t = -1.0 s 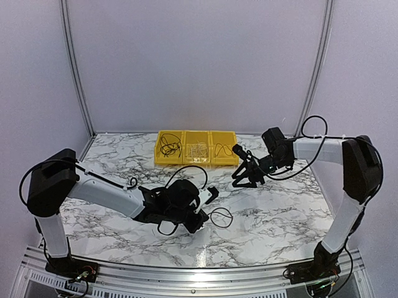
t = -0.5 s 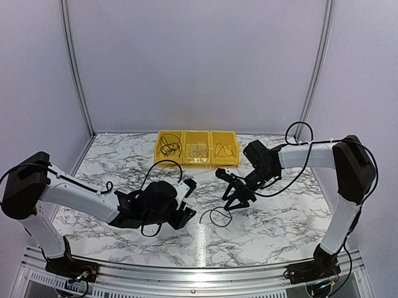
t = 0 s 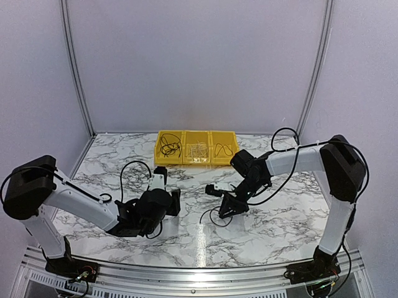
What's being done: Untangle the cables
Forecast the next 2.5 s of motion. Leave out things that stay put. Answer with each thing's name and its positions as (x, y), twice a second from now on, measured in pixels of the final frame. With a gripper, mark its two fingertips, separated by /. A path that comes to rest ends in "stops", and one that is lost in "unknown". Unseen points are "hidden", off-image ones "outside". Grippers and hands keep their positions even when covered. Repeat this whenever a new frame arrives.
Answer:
thin black looped cable: (218, 217) (215, 184) (220, 159) (224, 141) (220, 147) (220, 147)
robot's left gripper: (166, 190)/(180, 191) (178, 196)/(193, 198) (183, 198)/(198, 202) (186, 199)/(200, 203) (185, 199)/(200, 204) (172, 182)/(195, 190)
robot's right gripper: (220, 217)/(220, 214) (222, 169)/(222, 169) (223, 140)/(223, 140) (226, 137)/(227, 137) (231, 137)/(239, 132) (261, 142)/(278, 131)

